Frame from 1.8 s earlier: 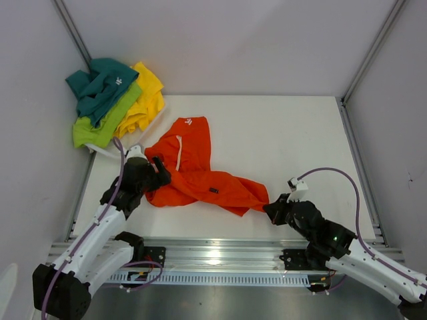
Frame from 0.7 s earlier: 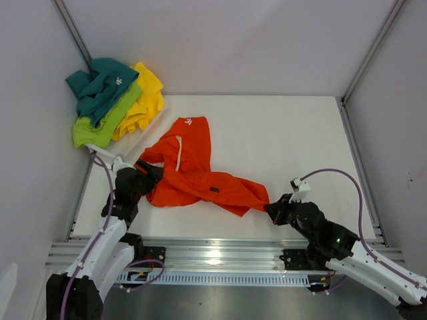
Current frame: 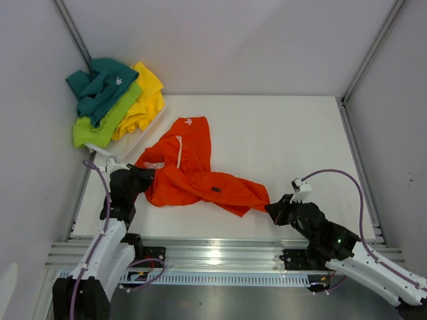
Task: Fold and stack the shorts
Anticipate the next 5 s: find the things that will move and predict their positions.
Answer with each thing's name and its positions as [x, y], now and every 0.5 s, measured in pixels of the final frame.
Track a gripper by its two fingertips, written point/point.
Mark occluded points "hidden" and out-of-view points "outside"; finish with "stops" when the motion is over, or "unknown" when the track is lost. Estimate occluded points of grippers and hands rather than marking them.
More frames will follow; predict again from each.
orange shorts: [194, 172] [194, 172] [191, 170] [189, 170] [191, 178] [193, 183] stops
robot's left gripper: [152, 171]/[153, 170] [156, 171]/[157, 171] [145, 143]/[145, 143] [137, 124]/[137, 124] [125, 152]/[137, 145] [134, 173]/[149, 160] [148, 177]/[159, 164] [151, 178]/[159, 166] [153, 179]/[158, 167] [149, 176]/[151, 165] [150, 173]/[151, 166]
robot's right gripper: [266, 207]/[266, 207] [266, 207]/[266, 207] [268, 203]/[268, 203] [265, 198]/[265, 198] [272, 198]/[272, 198] stops

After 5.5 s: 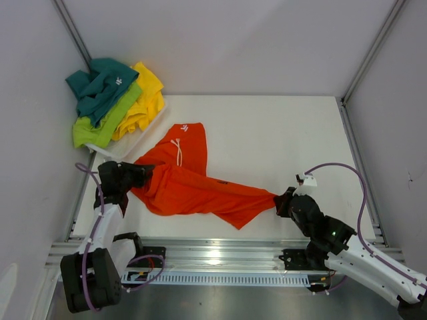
orange shorts: [193, 182] [192, 179] [190, 156] [182, 139] [176, 167] [192, 140] [219, 79] [230, 98] [227, 148] [226, 167] [228, 175]
robot's left gripper: [154, 167]/[154, 166] [153, 157]/[153, 157] [140, 120]/[140, 120] [117, 89]/[117, 89] [77, 113]/[77, 113] [134, 56]/[134, 56] outside [181, 81]/[181, 81] [190, 155]/[190, 155] [194, 193]/[195, 206] [197, 189]/[203, 210]
robot's right gripper: [275, 198]/[275, 198] [275, 199]/[275, 199] [278, 168]/[278, 168] [282, 134]/[282, 134] [316, 137]/[316, 137] [304, 101]/[304, 101] [311, 42]/[311, 42] [300, 99]/[300, 99] [302, 145]/[302, 145] [319, 158]/[321, 161] [308, 155]/[317, 164]

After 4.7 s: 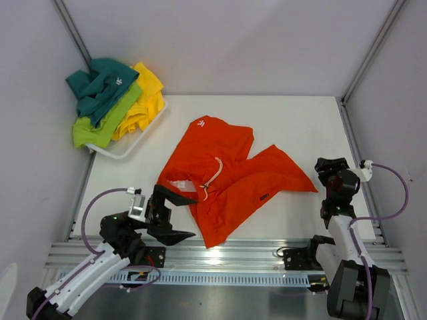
orange shorts: [228, 175] [228, 175] [228, 175] [228, 175] [230, 174] [232, 172] [238, 166] [246, 156] stops
robot's left gripper: [198, 202]/[196, 231] [184, 167]/[199, 178] [180, 175]/[200, 172] [178, 180]/[198, 175] [189, 181]/[197, 179] [184, 194]/[184, 194] [187, 189]/[187, 189] [197, 152]/[197, 152] [179, 169]/[187, 164] [181, 165]/[193, 161] [184, 185]/[199, 182]
robot's right gripper: [320, 158]/[326, 167] [293, 145]/[303, 152] [257, 147]/[267, 152] [244, 142]/[253, 147] [244, 137]/[244, 137] [249, 130]/[249, 130] [260, 124]/[260, 124] [281, 122]/[281, 123] [277, 110]/[283, 117] [298, 127]/[306, 136] [296, 168]/[303, 175]

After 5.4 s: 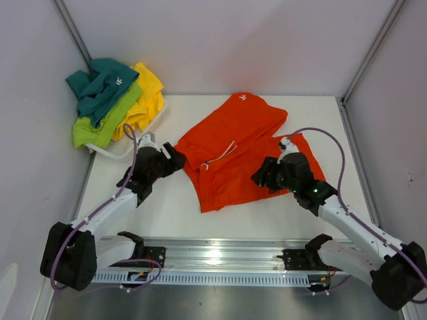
robot's left gripper: [170, 165]/[185, 158] [170, 157]/[183, 148] [177, 150]/[186, 141] [182, 147]/[184, 145] [181, 143]/[181, 143] [181, 142]/[181, 142] [181, 141]/[181, 141] stops
robot's right gripper: [252, 177]/[263, 178] [208, 195]/[219, 190] [199, 203]/[210, 197] [197, 202]/[207, 196] [205, 198]/[212, 194] [205, 201]/[212, 196] [209, 196]/[214, 193] [214, 191]/[216, 189] [217, 189]/[220, 187] [201, 188]/[209, 183] [195, 165]/[204, 160]

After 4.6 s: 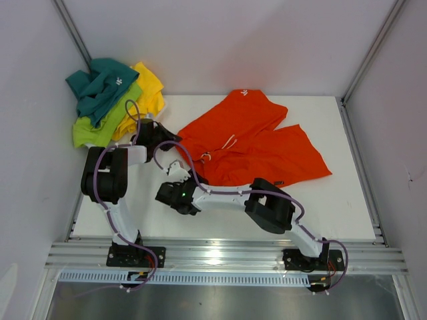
robot's right gripper: [199, 185]/[207, 180] [196, 164]/[205, 159] [203, 166]/[211, 162] [212, 174]/[219, 171] [218, 182]/[223, 179] [218, 177]/[218, 177] [208, 179]/[214, 176] [207, 189]/[213, 185] [211, 191]/[216, 188] [215, 190]/[218, 187] [218, 189]/[219, 188]

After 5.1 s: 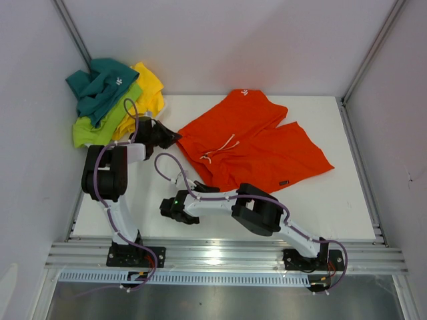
robot's left gripper: [181, 136]/[181, 136] [182, 135]/[182, 135] [182, 134]/[182, 134] [178, 137]/[183, 132] [172, 144]/[184, 132] [170, 140]/[184, 128] [180, 145]/[190, 132] [181, 158]/[192, 145] [186, 175]/[204, 171] [191, 192]/[212, 196] [194, 194]/[215, 204]
robot's right gripper: [218, 188]/[218, 188] [218, 197]/[218, 197] [211, 210]/[215, 208] [195, 217]/[207, 208] [207, 190]/[222, 184] [232, 177]/[246, 176] [235, 176]/[249, 175] [239, 173]/[253, 172] [275, 167]/[288, 173] [312, 176]/[317, 187] [319, 180]/[323, 189]

